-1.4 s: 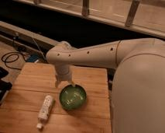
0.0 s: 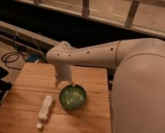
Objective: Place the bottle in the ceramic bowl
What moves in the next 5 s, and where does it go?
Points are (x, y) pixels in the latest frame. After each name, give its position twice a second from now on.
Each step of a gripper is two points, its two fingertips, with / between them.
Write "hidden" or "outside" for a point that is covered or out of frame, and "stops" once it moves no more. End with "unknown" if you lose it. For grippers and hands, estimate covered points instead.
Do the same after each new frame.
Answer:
robot's right gripper: (58, 88)/(74, 86) (58, 88)/(74, 86) (56, 88)/(72, 85) (38, 93)/(55, 88) (33, 99)/(50, 93) (32, 102)/(49, 96) (31, 107)/(47, 101) (33, 108)/(49, 103) (36, 107)/(53, 103) (39, 108)/(54, 105) (41, 109)/(53, 107)

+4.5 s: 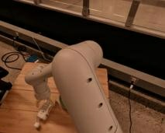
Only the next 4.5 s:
plastic bottle with white label: (46, 111) (44, 112) (42, 109) (42, 104) (48, 97) (55, 93) (62, 89) (69, 93) stops
robot's right gripper: (39, 108)/(54, 105) (41, 109)/(53, 107) (44, 107)/(46, 106) (39, 99)/(41, 99) (52, 88)/(53, 88) (52, 88)/(54, 88) (64, 83)/(65, 83) (71, 88)/(72, 88) (68, 88)/(76, 90) (63, 86)/(80, 91)

